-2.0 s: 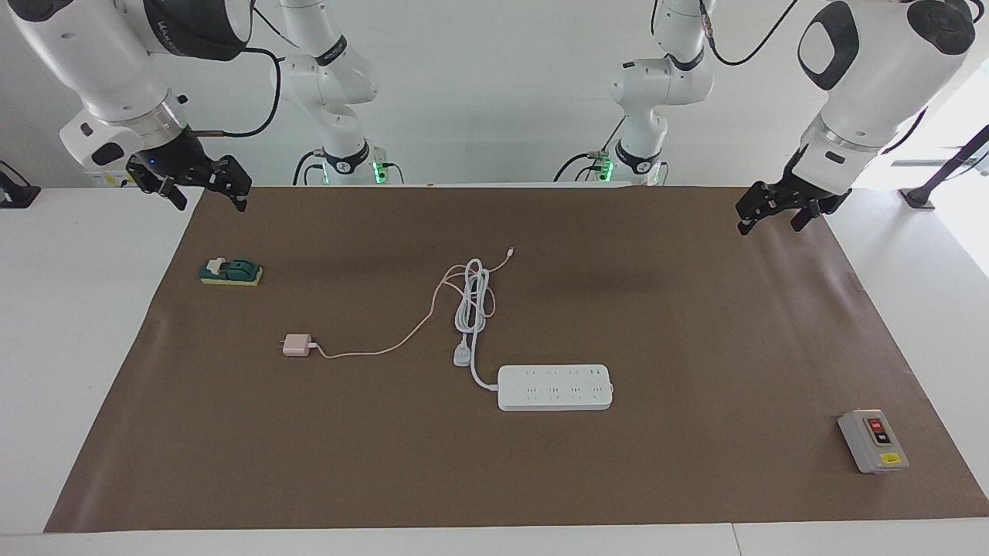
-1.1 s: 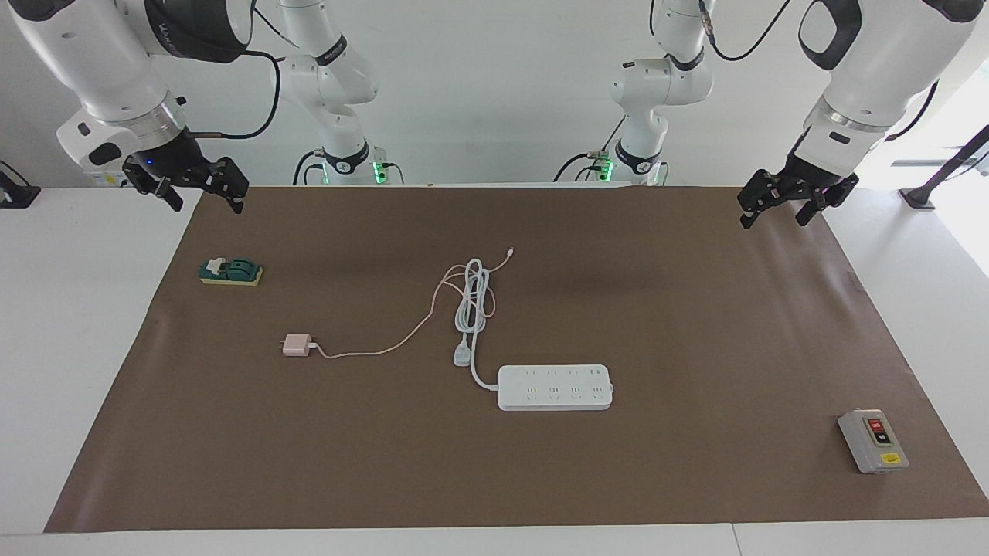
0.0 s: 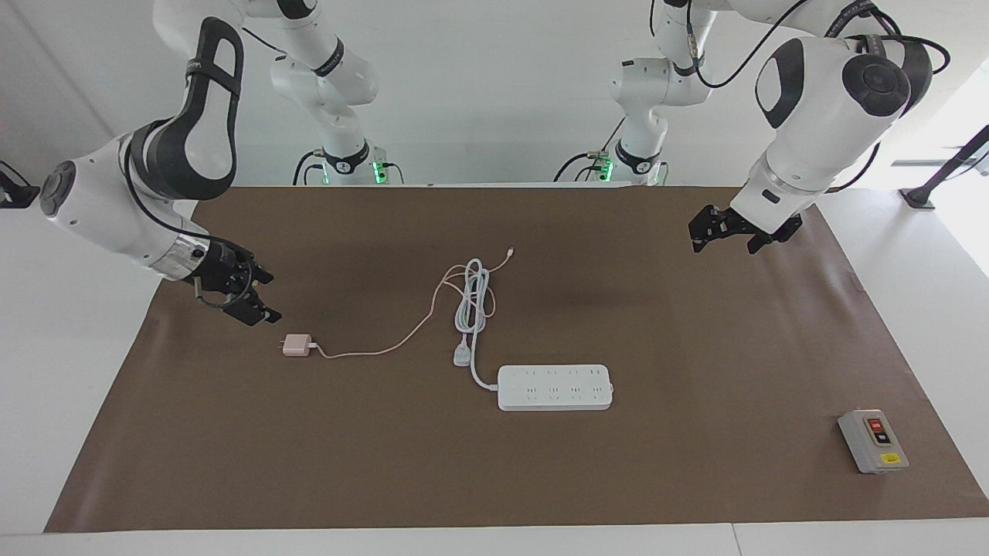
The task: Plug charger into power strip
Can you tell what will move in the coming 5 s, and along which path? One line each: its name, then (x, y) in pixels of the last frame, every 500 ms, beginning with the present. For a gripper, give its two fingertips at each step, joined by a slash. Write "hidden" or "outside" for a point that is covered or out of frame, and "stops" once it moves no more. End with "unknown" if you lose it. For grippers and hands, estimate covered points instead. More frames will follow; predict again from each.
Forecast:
pink charger with cable: (297, 344) (297, 344) (297, 344) (297, 344) (297, 344) (297, 344) (303, 341) (390, 329) (484, 316) (527, 304) (558, 295)
robot's left gripper: (700, 247)/(750, 247) (669, 245)/(712, 251) (638, 249)/(659, 264) (632, 284)/(626, 309) (619, 280)/(611, 305) (614, 262)/(603, 288) (601, 276)/(590, 300) (591, 280)/(583, 303) (585, 284)/(577, 307) stops
robot's right gripper: (270, 282)/(277, 318) (281, 312)/(274, 352) (294, 319)/(289, 359) (297, 323)/(293, 361) (297, 329)/(292, 364) (300, 339)/(297, 357) (313, 332)/(311, 352) (409, 319)/(411, 341) (491, 307)/(493, 329) (533, 295)/(537, 315) (556, 289)/(559, 310)

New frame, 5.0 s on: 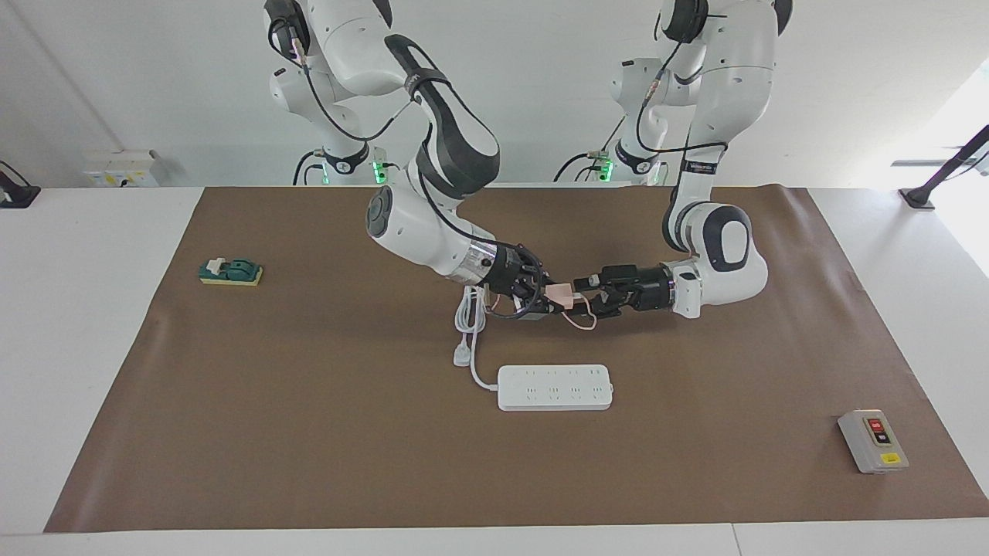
pink charger with cable: (559, 295) (567, 293) (567, 293) (567, 294) (569, 296) (592, 300) (688, 300) (761, 291) (785, 288) (780, 282) (808, 274)
robot's left gripper: (578, 288)/(571, 311) (579, 288)/(572, 311) (578, 289)/(571, 311) (573, 294)/(569, 310) (572, 299)/(571, 307) (606, 307)/(608, 316) (693, 302)/(699, 309) (765, 289)/(780, 295) (785, 286)/(801, 293) (778, 280)/(794, 285) (813, 276)/(830, 276)
robot's right gripper: (556, 289)/(560, 310) (563, 288)/(567, 308) (563, 288)/(566, 308) (562, 288)/(566, 309) (563, 289)/(566, 309) (546, 284)/(549, 326) (455, 293)/(447, 341) (353, 294)/(347, 338) (281, 286)/(298, 317) (211, 276)/(254, 288) (161, 229)/(216, 229)

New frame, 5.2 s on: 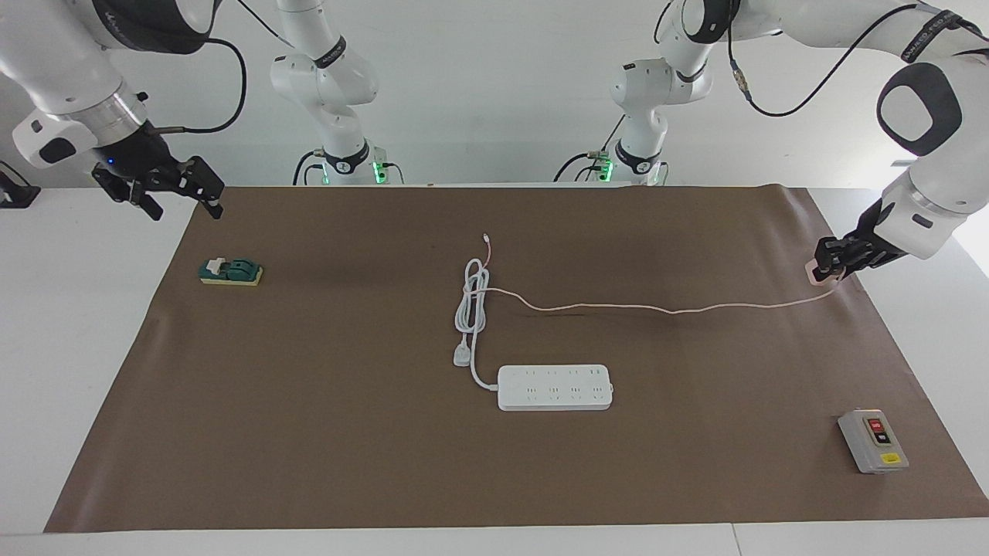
pink charger with cable: (819, 272) (815, 271) (764, 287) (722, 315) (657, 340) (615, 351) (605, 362) (601, 366) stops
robot's left gripper: (823, 273)/(840, 272) (818, 278)/(829, 270) (763, 299)/(767, 286) (723, 335)/(720, 319) (659, 351)/(655, 335) (621, 360)/(617, 345) (617, 372)/(613, 358) (613, 373)/(608, 359) stops
robot's right gripper: (161, 210)/(217, 209) (159, 194)/(217, 196) (166, 194)/(223, 195) (169, 194)/(226, 195) stops

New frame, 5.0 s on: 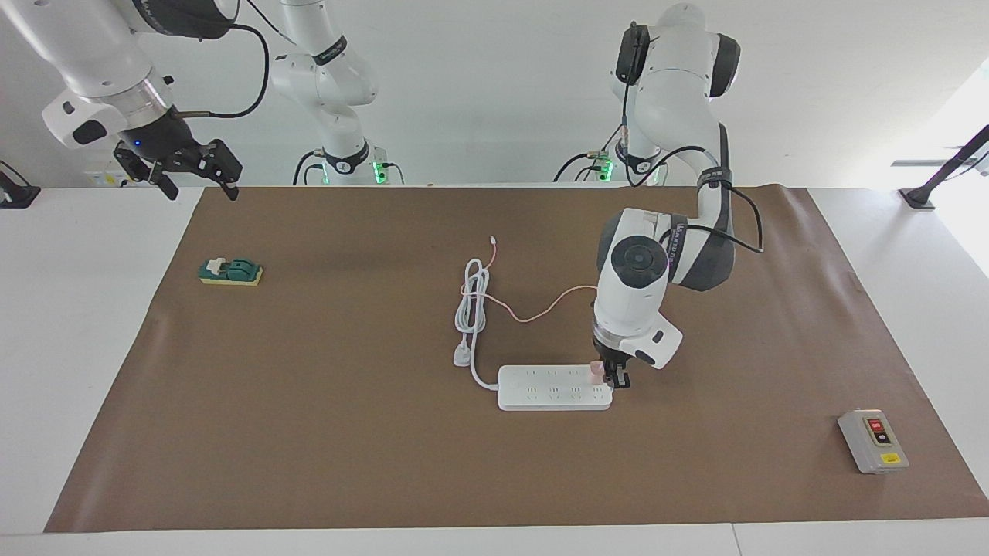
robot's left gripper: (611, 378)/(607, 364) (611, 373)/(608, 359) (611, 373)/(608, 359) (610, 373)/(607, 359) (607, 374)/(605, 360) (607, 374)/(605, 360) (619, 385)/(612, 351) (679, 367)/(684, 324) (782, 326)/(811, 295) (803, 269)/(843, 246) (797, 257)/(839, 238)

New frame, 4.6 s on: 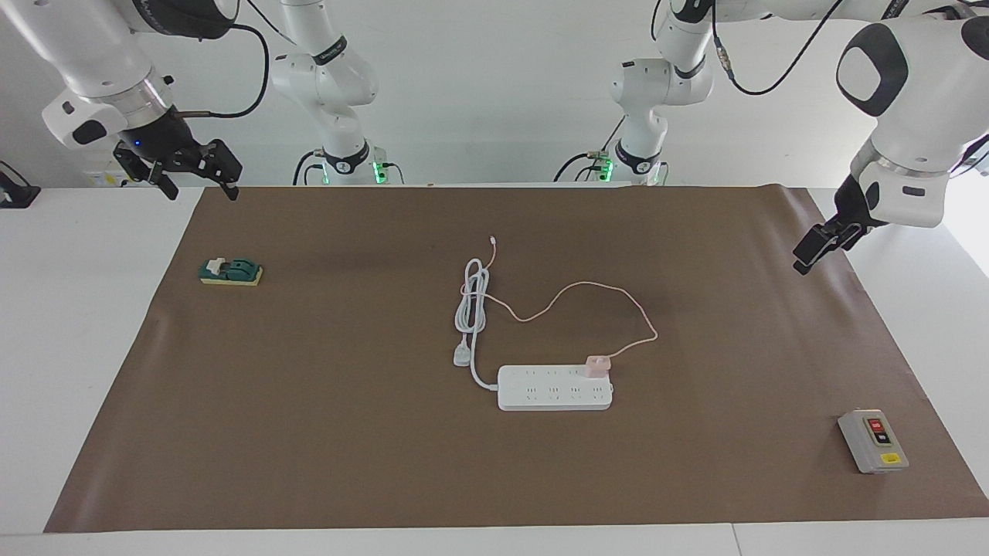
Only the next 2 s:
robot's left gripper: (806, 263)/(845, 240) (792, 254)/(836, 239) (763, 226)/(809, 215) (740, 218)/(791, 214) (733, 209)/(782, 207)

